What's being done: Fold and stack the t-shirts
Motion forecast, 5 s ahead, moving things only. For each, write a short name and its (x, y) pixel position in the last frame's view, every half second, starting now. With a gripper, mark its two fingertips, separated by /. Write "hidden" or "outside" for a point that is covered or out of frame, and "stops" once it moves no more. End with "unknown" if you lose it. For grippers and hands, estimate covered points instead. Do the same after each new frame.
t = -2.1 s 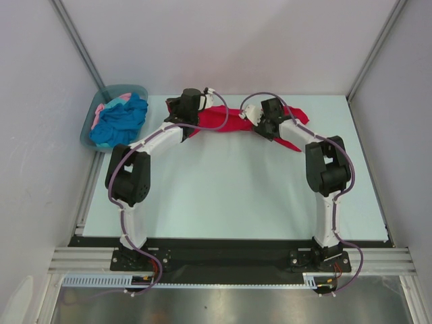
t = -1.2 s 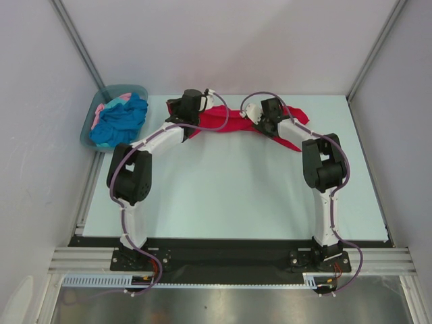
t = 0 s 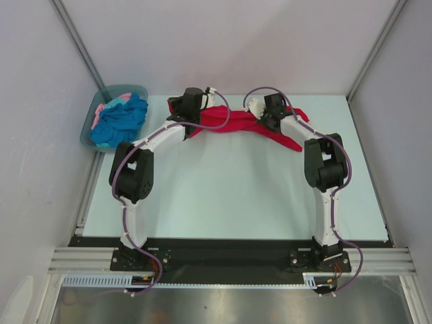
red t-shirt: (240, 122) (237, 116) (234, 101) (237, 91) (234, 83) (230, 74) (221, 75) (201, 90) (134, 104) (157, 100) (187, 101)
robot's left gripper: (171, 99)/(171, 99) (165, 89)/(165, 89) (151, 63)/(151, 63) (155, 39)/(155, 39) outside outside outside outside outside outside outside
robot's right gripper: (273, 124)/(273, 124) (280, 113)/(280, 113) (313, 61)/(313, 61) (327, 32)/(327, 32) (347, 1)/(347, 1) (350, 10)/(350, 10) outside outside outside (309, 57)/(309, 57) (303, 77)/(303, 77)

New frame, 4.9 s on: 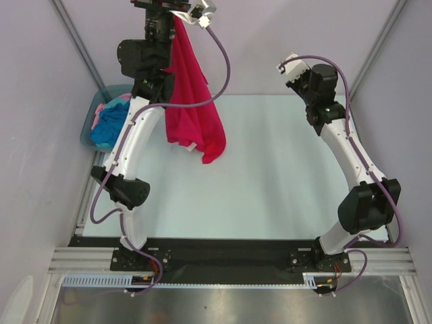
red t-shirt: (188, 100) (181, 107) (177, 111) (176, 111) (177, 112) (177, 111) (179, 108) (192, 97) (222, 71) (235, 51) (248, 64)
robot's left gripper: outside outside (138, 6)/(138, 6) (136, 10)/(136, 10) (137, 11)/(137, 11) (135, 6)/(135, 6) (135, 4)/(135, 4) (136, 4)/(136, 4) (131, 5)/(131, 5) outside outside
robot's right gripper: (303, 76)/(303, 76) (268, 119)/(279, 102) (241, 156)/(247, 139) (210, 147)/(216, 134) (202, 148)/(207, 138) (206, 144)/(208, 141) (210, 139)/(210, 139) (250, 75)/(250, 75) (325, 41)/(325, 41) outside outside

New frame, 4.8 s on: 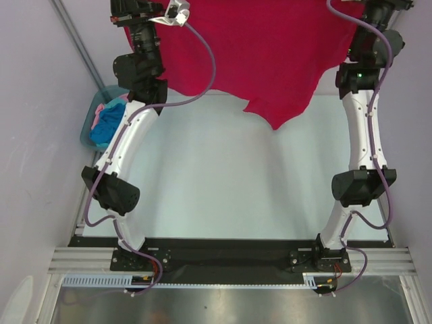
red t-shirt: (247, 47) (251, 98) (240, 142) (245, 99) (241, 51) (222, 107) (222, 130) (236, 139) (247, 147) (250, 153) (250, 153)
robot's left gripper: outside outside (163, 79)/(163, 79) (173, 74)/(173, 74) outside (161, 81)/(161, 81) (172, 138)/(172, 138) (174, 154)/(174, 154) (180, 156)/(180, 157) (183, 126)/(181, 149) (180, 119)/(183, 142)
robot's right gripper: outside outside (320, 87)/(320, 87) (316, 73)/(316, 73) (365, 1)/(365, 1) (306, 99)/(306, 99) (304, 148)/(304, 148) (327, 172)/(327, 172) (344, 201)/(346, 196) (309, 128)/(312, 121) (277, 122)/(277, 122)

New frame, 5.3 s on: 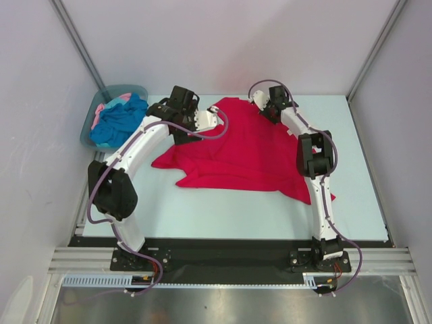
red t-shirt: (250, 153) (252, 151) (273, 142) (275, 142) (278, 142) (278, 141) (278, 141) (278, 140) (275, 142) (273, 144) (271, 145)
robot's left gripper: (179, 116)/(184, 139) (179, 112)/(184, 135) (179, 111)/(183, 134) (188, 105)/(194, 128) (213, 137)/(210, 158) (216, 147)/(209, 166) (216, 148)/(214, 157) (208, 152)/(208, 152) (193, 154)/(193, 154) (198, 180)/(198, 180) (201, 171)/(192, 186)
robot's right gripper: (274, 118)/(274, 118) (288, 115)/(288, 115) (320, 116)/(320, 116) (325, 121)/(336, 112) (298, 103)/(308, 92) (306, 107)/(317, 95) (306, 107)/(316, 95) (305, 105)/(316, 93) (303, 104)/(314, 93) (300, 106)/(310, 95) (297, 111)/(306, 100)

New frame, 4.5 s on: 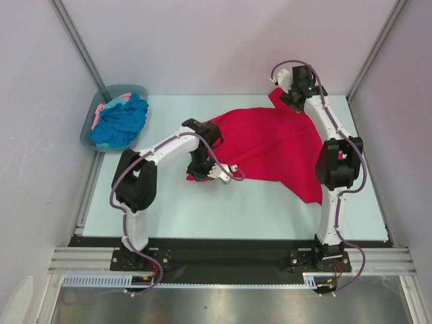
robot's left gripper: (198, 181)/(198, 181) (201, 167)/(193, 182) (199, 123)/(197, 137) (208, 125)/(207, 135) (207, 129)/(207, 139) (205, 126)/(204, 134) (204, 128)/(204, 128) (192, 101)/(192, 101) (186, 88)/(187, 105) (175, 94)/(178, 116) (193, 144)/(190, 166)
robot's right gripper: (300, 107)/(310, 95) (297, 112)/(306, 101) (297, 114)/(306, 102) (297, 112)/(306, 101) (296, 112)/(305, 101) (296, 112)/(305, 101) (295, 112)/(305, 101) (295, 112)/(305, 101) (295, 116)/(304, 105) (298, 149)/(306, 137) (294, 176)/(298, 166)

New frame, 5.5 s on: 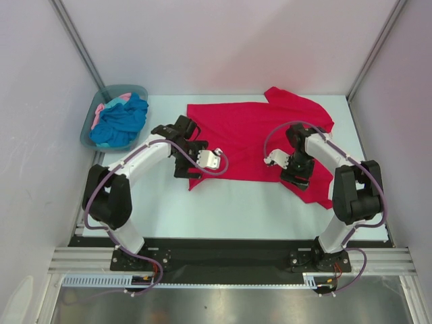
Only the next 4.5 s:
red t-shirt: (266, 144) (266, 144) (266, 144) (264, 145) (260, 147) stops
robot's left gripper: (194, 157)/(189, 178) (200, 164)/(197, 185) (202, 174)/(201, 188) (199, 179)/(199, 179) (184, 188)/(184, 188) (184, 172)/(178, 190) (182, 144)/(179, 164) (179, 141)/(177, 161) stops
robot's right gripper: (303, 190)/(306, 178) (303, 186)/(307, 174) (301, 170)/(305, 157) (300, 166)/(304, 154) (305, 159)/(309, 146) (305, 175)/(308, 162) (298, 206)/(299, 193) (301, 213)/(302, 201) (300, 199)/(300, 199) (298, 196)/(298, 196)

